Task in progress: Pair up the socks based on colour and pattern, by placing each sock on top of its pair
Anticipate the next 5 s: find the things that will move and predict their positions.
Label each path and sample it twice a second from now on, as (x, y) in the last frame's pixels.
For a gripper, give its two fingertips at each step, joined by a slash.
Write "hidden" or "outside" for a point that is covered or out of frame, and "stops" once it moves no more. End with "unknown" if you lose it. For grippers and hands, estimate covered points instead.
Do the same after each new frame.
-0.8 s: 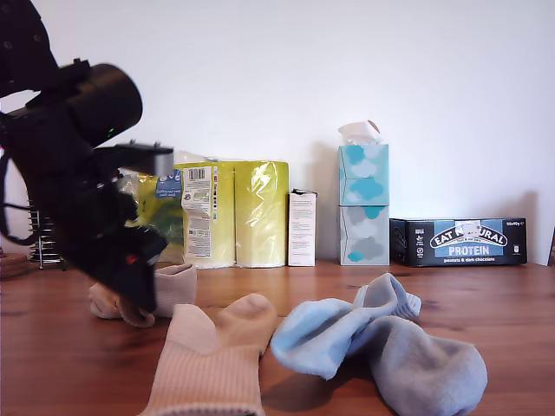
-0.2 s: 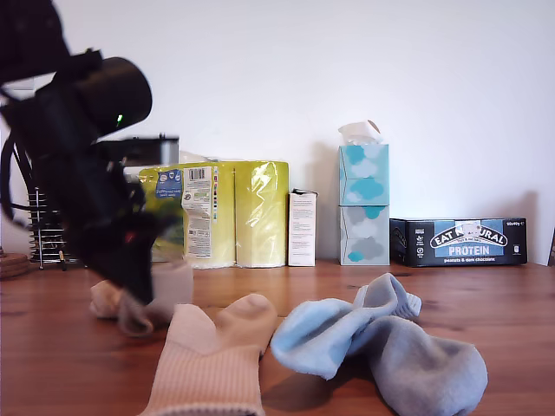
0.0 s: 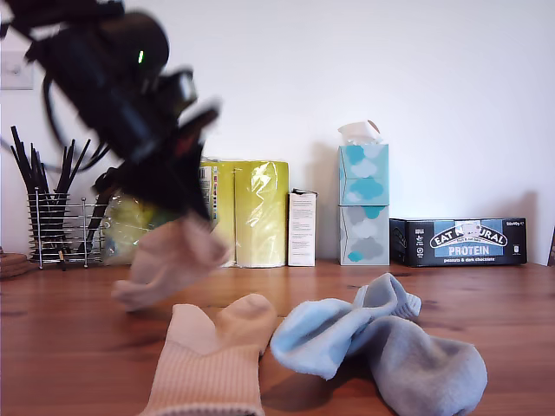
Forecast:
pink ribbed sock: (172, 262) (254, 218) (282, 200) (287, 201) (258, 255) (221, 322) (204, 338) (204, 338) (204, 338) (198, 341) (198, 345)
black robot gripper: (200, 223)/(210, 220) (257, 156)/(268, 146) (279, 131)/(290, 120) (270, 142)/(282, 130) (218, 222)/(234, 214) (178, 293)/(211, 281) (200, 266)/(250, 237) (274, 235)/(312, 211) (318, 246)/(330, 240) (309, 304)/(320, 300) (272, 296)/(283, 291)

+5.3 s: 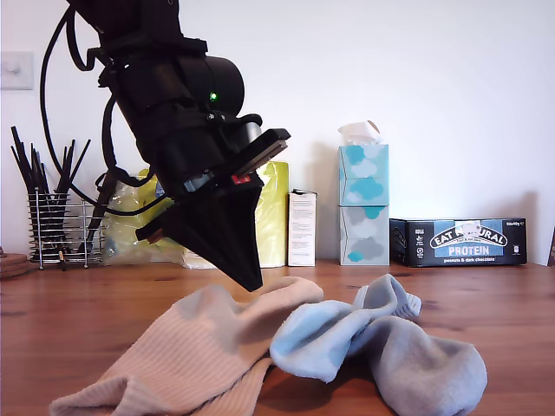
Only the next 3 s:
pink ribbed sock: (198, 348) (197, 348) (201, 343) (182, 329) stops
pink ribbed sock: (219, 364) (220, 364) (227, 361) (199, 348) stops
black robot gripper: (251, 290)/(261, 285) (247, 329)/(259, 325) (252, 332)/(264, 331) (222, 315)/(232, 312) outside outside outside

